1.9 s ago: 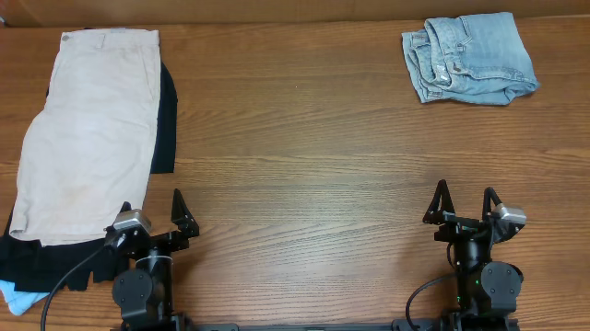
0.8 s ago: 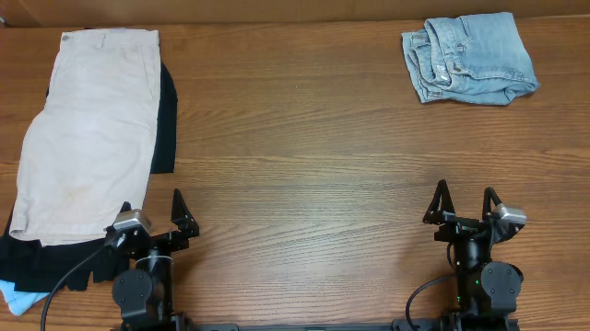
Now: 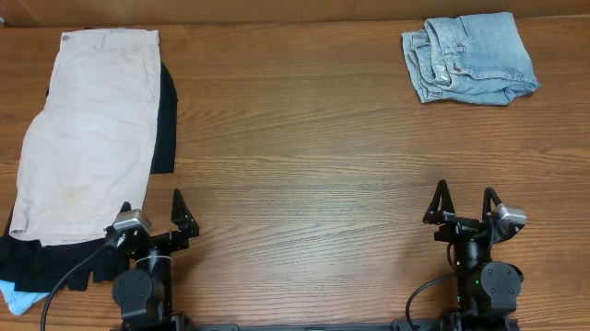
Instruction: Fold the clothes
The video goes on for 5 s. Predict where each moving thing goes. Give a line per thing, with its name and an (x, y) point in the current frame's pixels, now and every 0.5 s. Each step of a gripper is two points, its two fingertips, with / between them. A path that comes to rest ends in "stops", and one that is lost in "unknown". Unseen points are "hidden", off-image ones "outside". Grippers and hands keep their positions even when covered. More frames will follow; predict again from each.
robot's left gripper: (130, 204)/(176, 191) (126, 206)/(172, 191) (124, 202)/(171, 188) (116, 194)/(167, 182) (112, 135)/(165, 127) (120, 100)/(172, 102) (132, 89)/(177, 92) (133, 94)/(173, 95) (144, 115)/(169, 115) (141, 118)/(159, 117) (127, 102)/(155, 98)
robot's right gripper: (441, 182)/(486, 189) (441, 182)/(486, 189) (441, 182)/(486, 189) (445, 178)/(491, 185) (460, 165)/(516, 167) (414, 107)/(459, 102) (363, 108)/(383, 102) (329, 130)/(350, 128) (304, 138)/(329, 133) (307, 136)/(334, 131) (308, 136)/(335, 131)

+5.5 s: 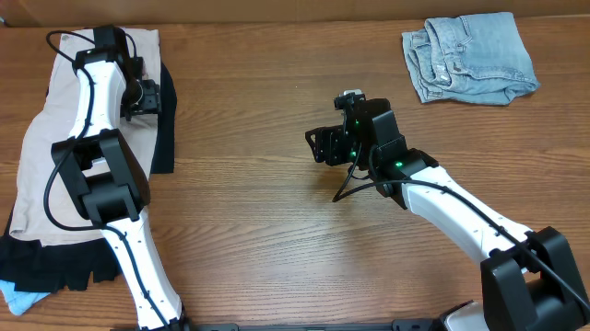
beige shorts: (90, 141) (90, 141) (85, 148) (100, 146) (100, 145) (100, 143) (100, 143) (100, 143) (101, 146) (124, 151) (190, 152)
robot's left gripper: (132, 113)/(158, 110) (141, 109)/(141, 109) (122, 84)/(125, 83) (135, 73)/(147, 72) (176, 107)/(197, 107) (169, 136)/(194, 136) (140, 128)/(173, 127) (154, 153)/(175, 152) (159, 151)/(160, 151) (157, 102)/(157, 102) (284, 101)/(284, 101)
robot's right gripper: (308, 136)/(335, 131) (308, 135)/(335, 131) (307, 134)/(336, 129) (308, 134)/(339, 128) (309, 134)/(340, 129) (310, 134)/(341, 129) (310, 134)/(341, 129) (310, 134)/(341, 129) (310, 135)/(341, 129) (309, 136)/(340, 130) (406, 107)/(440, 111)

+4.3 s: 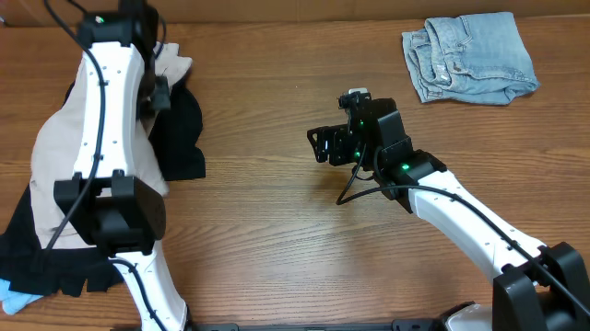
beige shorts: (101, 151) (168, 151) (235, 159) (244, 161) stops
black garment: (95, 168) (95, 168) (95, 168) (95, 168) (95, 168) (95, 168) (95, 168) (89, 169) (81, 171) (73, 173) (59, 177)
light blue garment: (73, 186) (73, 186) (73, 186) (73, 186) (73, 186) (73, 186) (73, 186) (68, 187) (61, 190) (54, 193) (39, 200)
robot's left gripper: (142, 118)/(142, 118) (239, 101)/(239, 101) (345, 115)/(346, 115) (296, 96)/(337, 112) (152, 91)/(196, 87) (146, 120)/(186, 112) (130, 121)/(166, 106) (134, 120)/(164, 105) (124, 130)/(153, 114) (105, 136)/(134, 116) (74, 142)/(106, 118)
robot's right gripper: (310, 134)/(341, 129) (357, 117)/(390, 116) (446, 115)/(482, 125) (447, 115)/(483, 126) (430, 116)/(462, 129) (420, 118)/(451, 131) (418, 119)/(449, 133) (419, 116)/(449, 130) (419, 117)/(449, 130) (419, 117)/(449, 131) (397, 119)/(427, 129)

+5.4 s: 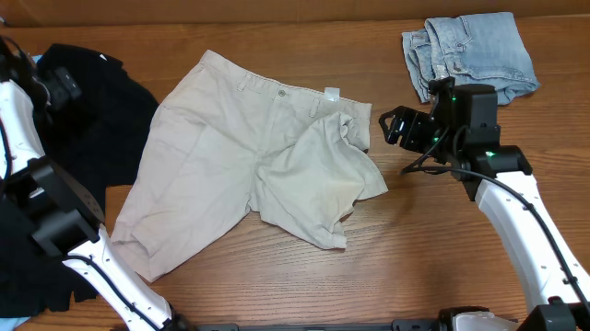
beige shorts: (244, 161) (244, 161) (244, 161) (244, 161) (243, 161) (248, 164) (254, 167) stops
robot's left gripper: (38, 114)/(75, 90) (89, 72)/(128, 54) (147, 60)/(188, 52) (151, 59)/(192, 52) (151, 59)/(192, 52) (150, 59)/(191, 52) (149, 57)/(191, 50) (149, 57)/(191, 50) (149, 55)/(191, 49) (149, 53)/(190, 47) (148, 50)/(190, 44)
robot's right gripper: (380, 119)/(410, 127) (362, 156)/(390, 160) (370, 176)/(397, 181) (370, 182)/(390, 187) (377, 190)/(381, 191) (388, 213)/(388, 213) (410, 238)/(410, 238) (403, 263)/(406, 264) (377, 231)/(388, 235) (388, 95)/(427, 110) (359, 105)/(389, 115)

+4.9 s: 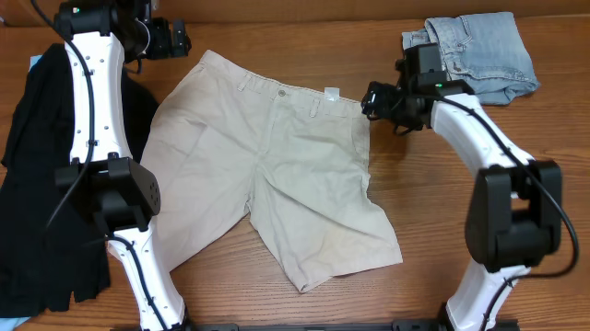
beige shorts: (254, 171) (254, 171) (254, 171) (254, 171) (257, 165) (277, 153) (277, 153) (277, 153) (289, 160) (332, 174) (348, 180)
robot's left gripper: (148, 50)/(190, 44) (148, 50)/(190, 44) (148, 50)/(190, 44) (148, 50)/(190, 44) (147, 47)/(189, 41) (149, 46)/(190, 40) (150, 48)/(191, 42) (150, 50)/(191, 44) (151, 52)/(192, 47) (173, 47)/(214, 46) (226, 91)/(260, 95)
robot's right gripper: (362, 104)/(395, 115) (354, 105)/(374, 115) (358, 104)/(375, 116) (359, 109)/(365, 112) (352, 77)/(353, 77) (363, 48)/(393, 61) (366, 134)/(400, 147) (340, 198)/(367, 204) (370, 197)/(395, 212) (442, 181)/(458, 205) (461, 148)/(482, 173)

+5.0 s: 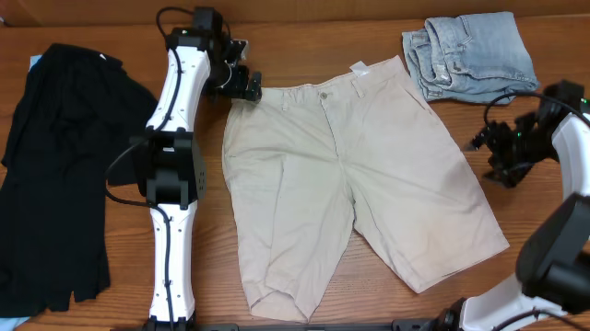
beige shorts: (348, 180) (348, 180) (306, 175) (305, 175) (305, 175) (303, 173) (300, 170) (301, 169) (301, 168) (285, 155) (264, 138)
robot's left gripper: (226, 91)/(260, 95) (240, 98)/(240, 98) (153, 129)/(167, 128) (146, 117)/(183, 112) (234, 38)/(274, 56) (267, 44)/(301, 67) (274, 41)/(307, 64) (282, 65)/(307, 82) (293, 72)/(293, 72) (234, 66)/(234, 66) (174, 90)/(201, 82)
robot's right gripper: (461, 148)/(482, 173) (445, 134)/(470, 156) (410, 130)/(438, 148) (389, 182)/(416, 198) (384, 219)/(408, 232) (388, 214)/(409, 229) (424, 155)/(439, 172) (422, 152)/(446, 174) (428, 154)/(455, 178) (422, 153)/(450, 176) (390, 138)/(420, 156)

